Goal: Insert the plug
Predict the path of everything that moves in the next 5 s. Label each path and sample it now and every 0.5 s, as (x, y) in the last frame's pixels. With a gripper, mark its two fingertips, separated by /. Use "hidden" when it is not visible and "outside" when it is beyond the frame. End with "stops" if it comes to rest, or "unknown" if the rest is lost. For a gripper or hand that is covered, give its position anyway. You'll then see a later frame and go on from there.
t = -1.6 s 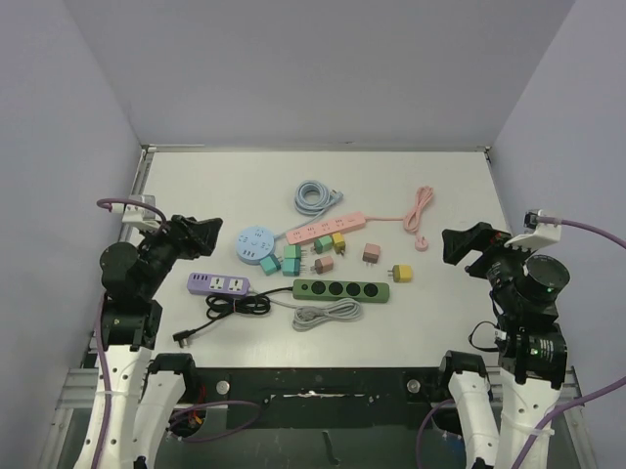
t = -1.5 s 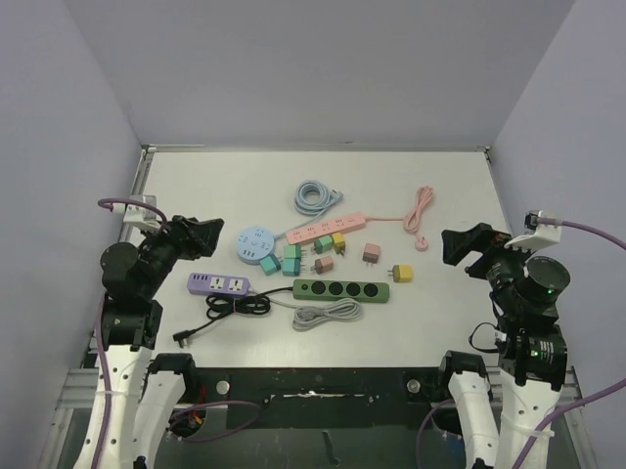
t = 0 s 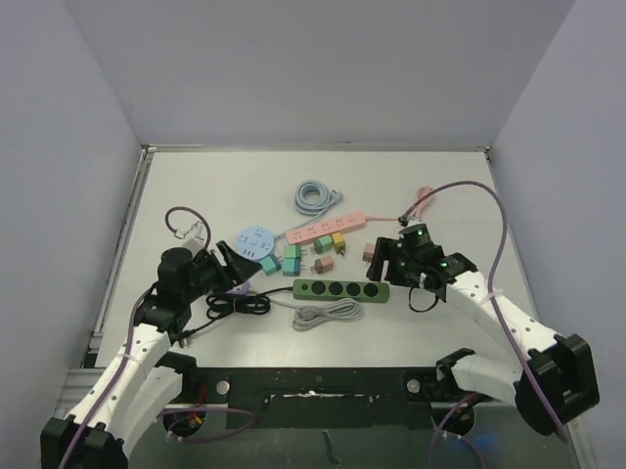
pink plug adapter: (324, 265) (324, 265) (324, 265) (327, 260) (333, 251) (324, 230) (308, 230) (304, 234) (304, 241) (304, 247) (309, 255)
left gripper: (261, 267)/(222, 241) (264, 265)/(227, 240) (266, 264)/(233, 239) (270, 262)/(238, 237) (276, 261)/(242, 234) (300, 246)/(256, 213) (311, 246)/(261, 215) (311, 246)/(271, 223) (307, 253)/(296, 243) (305, 260)/(298, 248) (297, 262)/(286, 249)
right gripper: (369, 278)/(378, 239) (351, 275)/(352, 245) (334, 272)/(327, 251) (329, 266)/(320, 250) (333, 257)/(327, 244) (330, 238)/(323, 231) (316, 239)/(312, 232) (312, 240)/(320, 225) (309, 245)/(335, 211) (307, 258)/(314, 230) (314, 265)/(316, 245)

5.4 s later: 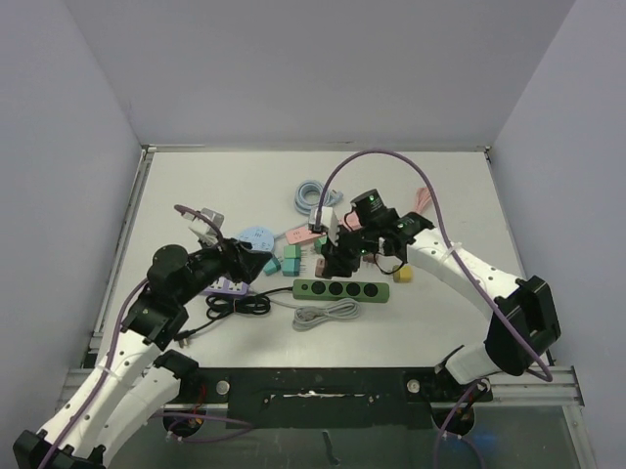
pink plug adapter: (322, 268) (319, 278) (318, 280) (318, 282) stops
left gripper: (272, 256)/(250, 243) (251, 254)/(221, 239) (250, 255)/(221, 239) (250, 255)/(221, 239) (250, 255)/(221, 239) (249, 254)/(221, 239) (249, 254)/(221, 239) (248, 253)/(219, 239) (246, 250)/(217, 237) (246, 247)/(216, 234) (246, 245)/(216, 233)
right gripper: (326, 276)/(324, 259) (323, 285)/(319, 271) (322, 287)/(317, 273) (322, 288)/(317, 274) (323, 290)/(317, 275) stops

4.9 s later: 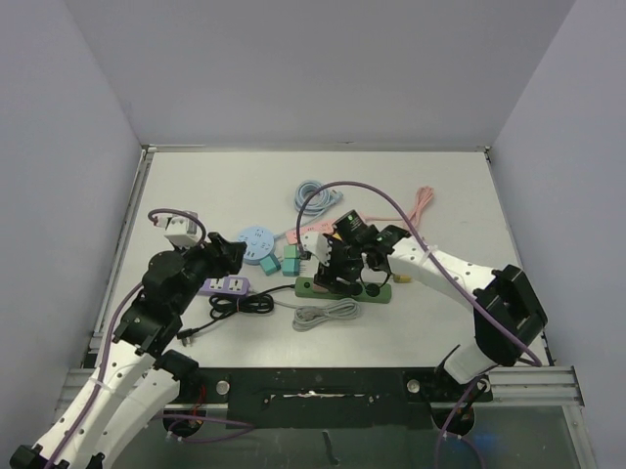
left gripper: (246, 245)/(216, 233) (244, 245)/(214, 233) (241, 244)/(211, 234) (240, 244)/(209, 234) (240, 244)/(210, 234) (241, 244)/(213, 233) (244, 244)/(218, 231) (253, 247)/(226, 230) (259, 247)/(229, 229) (265, 249)/(234, 229) (278, 251)/(246, 229)
right gripper: (327, 290)/(316, 278) (324, 291)/(312, 279) (321, 291)/(309, 279) (320, 291)/(307, 279) (322, 291)/(309, 279) (327, 290)/(312, 276) (336, 275)/(322, 249) (371, 260)/(355, 247) (378, 258)/(357, 251) (377, 257)/(360, 251) (372, 256)/(360, 248)

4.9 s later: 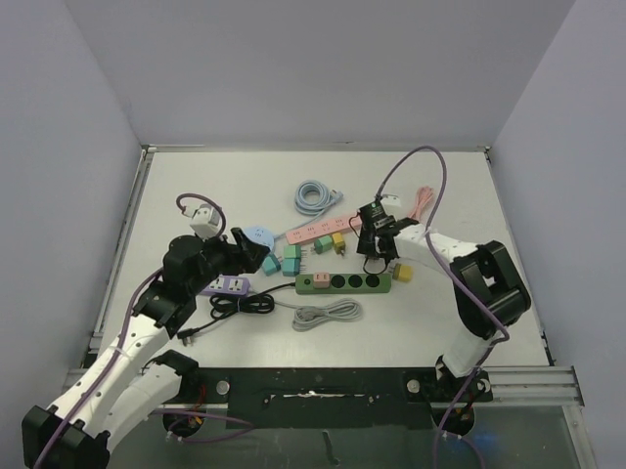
pink plug adapter: hidden hidden (335, 243) (335, 243) hidden (328, 250) (327, 261) (324, 262) (322, 260) (325, 261) (340, 264)
left gripper: (269, 250)/(238, 229) (298, 252)/(265, 231) (328, 254)/(292, 234) (338, 252)/(312, 237) (332, 250)/(322, 241) (327, 260)/(319, 248) (326, 273)/(318, 259) (322, 274)/(315, 259) (319, 271)/(312, 257) (315, 267)/(306, 254) (288, 255)/(260, 241)
right gripper: (377, 257)/(364, 250) (362, 254)/(351, 244) (348, 251)/(338, 238) (340, 250)/(329, 235) (340, 248)/(346, 226) (338, 253)/(361, 226) (329, 270)/(337, 249) (326, 274)/(332, 253) (325, 274)/(330, 252) (328, 272)/(332, 253) (343, 272)/(341, 256)

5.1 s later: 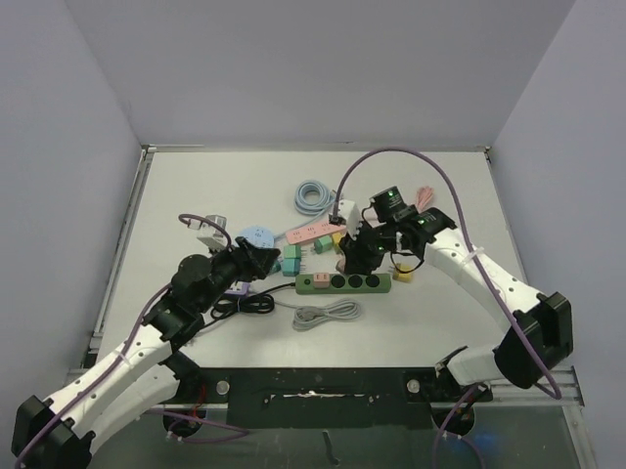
left gripper: (280, 253)/(246, 238) (241, 264)/(222, 244) (212, 273)/(204, 248) stops
right gripper: (347, 273)/(342, 256) (344, 280)/(336, 268) (341, 286)/(332, 277) stops

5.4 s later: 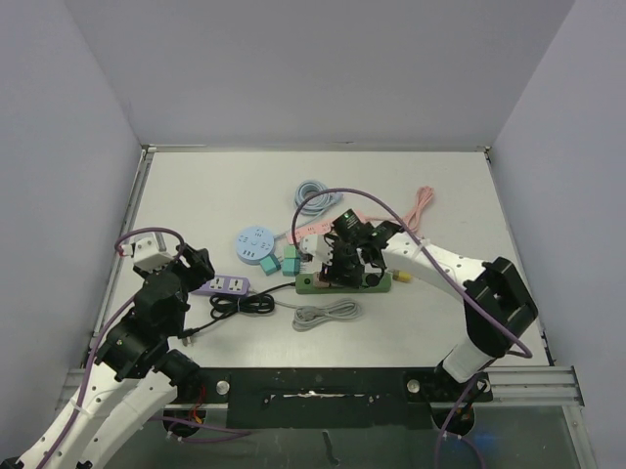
yellow plug adapter: hidden hidden hidden hidden (334, 238) (324, 231) (310, 226) (301, 227) (300, 231) (302, 247) (300, 257)
left gripper: (214, 274)/(205, 249) (230, 271)/(225, 248) (239, 266)/(226, 245) (249, 261)/(227, 242) (267, 256)/(236, 236) (294, 253)/(256, 227) (309, 243)/(250, 215) (307, 243)/(253, 216) (305, 244)/(292, 235) (302, 262)/(293, 247) (300, 270)/(292, 254)
right gripper: (352, 286)/(327, 276) (356, 268)/(333, 239) (352, 259)/(333, 240) (347, 251)/(333, 242) (337, 244)/(331, 239) (321, 239)/(329, 229) (307, 233)/(320, 221) (299, 236)/(314, 219) (302, 246)/(331, 207) (303, 256)/(309, 229) (301, 263)/(303, 239)

